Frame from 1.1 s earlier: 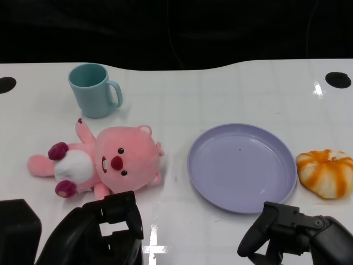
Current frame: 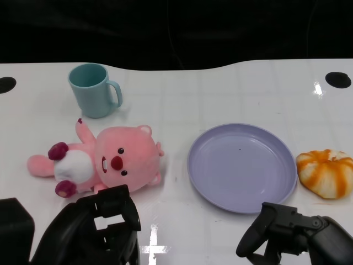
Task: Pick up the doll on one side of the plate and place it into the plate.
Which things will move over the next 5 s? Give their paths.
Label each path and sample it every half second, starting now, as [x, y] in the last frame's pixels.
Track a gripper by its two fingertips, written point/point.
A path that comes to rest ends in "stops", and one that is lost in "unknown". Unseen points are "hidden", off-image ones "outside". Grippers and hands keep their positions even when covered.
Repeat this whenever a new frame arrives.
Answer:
pink plush doll: [101, 162] [101, 162] [101, 162] [101, 162] [101, 162] [102, 158] [103, 155] [106, 160] [118, 154] [161, 137] [207, 131]
left gripper: [135, 234]/[138, 229] [121, 200]/[127, 166] [106, 182]/[112, 130] [90, 179]/[98, 120] [84, 179]/[90, 123] [87, 179]/[92, 138] [87, 178]/[93, 143] [88, 186]/[98, 146] [101, 181]/[111, 136] [140, 163]/[152, 116] [183, 155]/[195, 108]
right gripper: [247, 256]/[239, 254] [244, 255]/[235, 253] [242, 254]/[233, 252] [243, 254]/[233, 252] [242, 257]/[233, 255] [242, 257]/[233, 255] [243, 258]/[234, 256] [243, 259]/[234, 257] [243, 257]/[233, 255] [239, 259]/[230, 256] [236, 261]/[226, 259]

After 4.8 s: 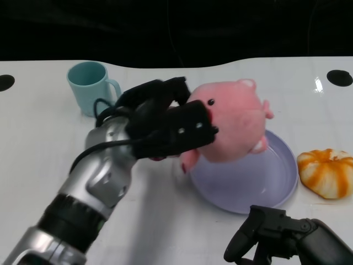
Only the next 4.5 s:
pink plush doll: [197, 125] [221, 140] [246, 155] [238, 159] [235, 161] stops
left gripper: [172, 151]/[186, 104] [199, 162]/[209, 115] [226, 172]/[232, 126] [217, 171]/[230, 116] [197, 176]/[215, 117] [184, 190]/[200, 132] [167, 195]/[186, 171] [143, 213]/[158, 211] [133, 233]/[139, 234] [138, 234]/[141, 239]
right gripper: [236, 261]/[227, 258] [236, 261]/[226, 259] [235, 262]/[226, 259] [237, 260]/[228, 258] [239, 258]/[230, 255] [239, 256]/[230, 254] [239, 255]/[229, 253] [240, 255]/[231, 252] [242, 256]/[233, 254] [244, 259]/[235, 257]

